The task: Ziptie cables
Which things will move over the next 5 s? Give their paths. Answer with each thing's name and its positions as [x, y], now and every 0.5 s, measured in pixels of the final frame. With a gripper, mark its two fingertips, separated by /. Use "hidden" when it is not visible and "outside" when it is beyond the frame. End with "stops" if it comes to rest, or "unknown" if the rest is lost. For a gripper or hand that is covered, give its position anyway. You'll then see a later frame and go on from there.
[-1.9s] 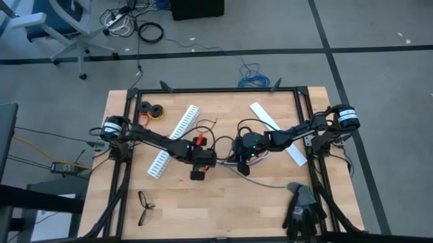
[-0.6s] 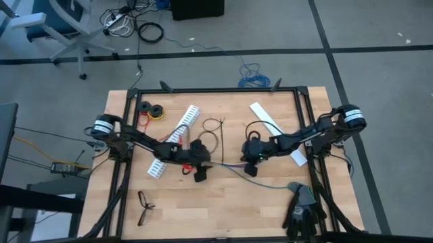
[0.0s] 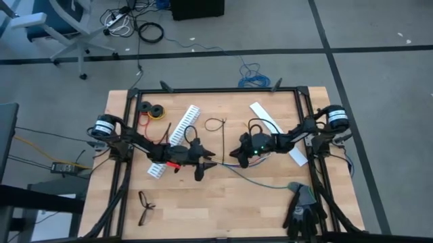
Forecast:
black zip tie: [223, 142] [223, 142] [223, 142] [222, 142] [219, 142] [219, 141] [220, 142] [221, 142] [221, 142] [221, 142] [210, 144]
robot's right gripper: [229, 155]/[230, 154] [221, 153]/[222, 151] [230, 154]/[231, 151] [222, 153]/[223, 150] [221, 154]/[222, 151] [222, 155]/[223, 152] [224, 155]/[225, 153] [222, 156]/[223, 153] [221, 153]/[222, 151] [220, 153]/[221, 150] [212, 155]/[213, 153]

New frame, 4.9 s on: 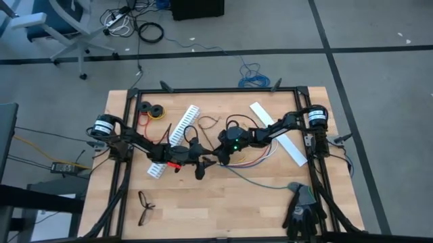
black zip tie: [210, 144] [210, 144] [212, 146] [214, 147] [215, 151] stops
robot's left gripper: [214, 153]/[216, 162] [213, 154]/[216, 162] [216, 151]/[219, 159] [219, 151]/[220, 155] [223, 155]/[224, 158] [220, 157]/[220, 158] [222, 157]/[222, 161] [222, 155]/[222, 160] [221, 154]/[222, 159] [220, 156]/[220, 158] [220, 159]/[220, 159]
robot's right gripper: [212, 154]/[213, 152] [216, 154]/[216, 154] [218, 156]/[218, 156] [219, 158]/[219, 158] [219, 161]/[219, 161] stops

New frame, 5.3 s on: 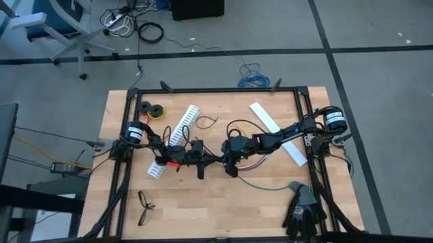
robot's left gripper: [220, 158]/[220, 158] [220, 158]/[220, 158] [220, 158]/[220, 158] [220, 158]/[220, 158] [220, 158]/[220, 158] [220, 158]/[220, 158] [225, 160]/[225, 160] [227, 156]/[227, 156] stops
robot's right gripper: [218, 161]/[218, 161] [218, 161]/[218, 161] [218, 161]/[218, 161] [218, 162]/[219, 158] [229, 156]/[230, 153] [241, 155]/[242, 152] [230, 159]/[230, 157] [229, 165]/[229, 162] [230, 162]/[230, 159] stops

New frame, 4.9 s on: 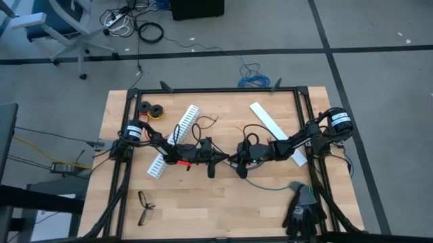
black zip tie: [219, 151] [219, 151] [221, 150] [222, 148] [222, 147] [223, 146] [224, 151] [230, 145] [232, 144] [230, 149] [229, 150]
robot's left gripper: [229, 156]/[229, 156] [227, 156]/[227, 156] [230, 155]/[230, 155] [230, 153]/[230, 153] [230, 149]/[230, 149] [230, 151]/[230, 152] [230, 157]/[230, 162] [219, 150]/[219, 155] [202, 134]/[204, 138] [201, 133]/[203, 137] [209, 124]/[211, 128]
robot's right gripper: [228, 159]/[228, 159] [230, 167]/[230, 165] [229, 161]/[229, 160] [230, 161]/[230, 161] [233, 167]/[233, 167] [230, 169]/[230, 168] [229, 166]/[230, 162] [232, 156]/[233, 152] [225, 135]/[226, 131] [215, 120]/[216, 116] [224, 121]/[225, 117]

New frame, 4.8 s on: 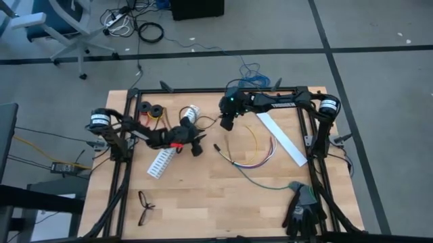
black zip tie: [229, 151] [229, 148] [227, 152] [227, 151] [227, 151] [227, 152] [226, 154] [223, 163] [226, 159] [223, 165] [220, 175]
black zip tie: [206, 122] hidden [206, 122] [206, 123] [206, 124] [203, 127] [204, 138] stops
robot's left gripper: [205, 131]/[207, 135] [216, 122]/[218, 126] [217, 117]/[218, 120] [218, 122]/[218, 123] [222, 121]/[222, 121] [214, 133]/[214, 133] [213, 142]/[213, 142] stops
robot's right gripper: [219, 117]/[220, 114] [231, 126]/[233, 123] [239, 129]/[241, 126] [238, 136]/[240, 132] [246, 142]/[248, 138] [252, 157]/[254, 153] [243, 165]/[244, 161] [235, 167]/[236, 162] [232, 163]/[233, 158] [232, 166]/[233, 162] [232, 165]/[232, 164]

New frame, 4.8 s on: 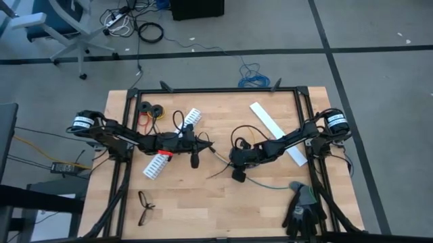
black zip tie: [220, 171] [219, 179] [217, 184] [215, 185] [214, 184] [215, 184] [216, 186] [216, 185] [216, 184] [216, 183] [215, 176]
black zip tie: [202, 139] [202, 142] [208, 148] [218, 155] [220, 158] [219, 160] stops
white slotted cable duct: [173, 144] [173, 144] [173, 144] [173, 144] [173, 144] [173, 144] [173, 144] [170, 144] [167, 144] [164, 144] [163, 145]
robot's left gripper: [212, 144]/[212, 144] [209, 143]/[209, 143] [213, 149]/[213, 149] [232, 157]/[232, 157] [232, 157]/[231, 162] [228, 151]/[225, 155] [210, 141]/[210, 145] [207, 147]/[208, 151] [203, 144]/[204, 147] [204, 148]/[205, 151] [199, 145]/[200, 148]
robot's right gripper: [232, 166]/[233, 163] [232, 164]/[232, 164] [228, 161]/[228, 161] [225, 158]/[225, 158] stops

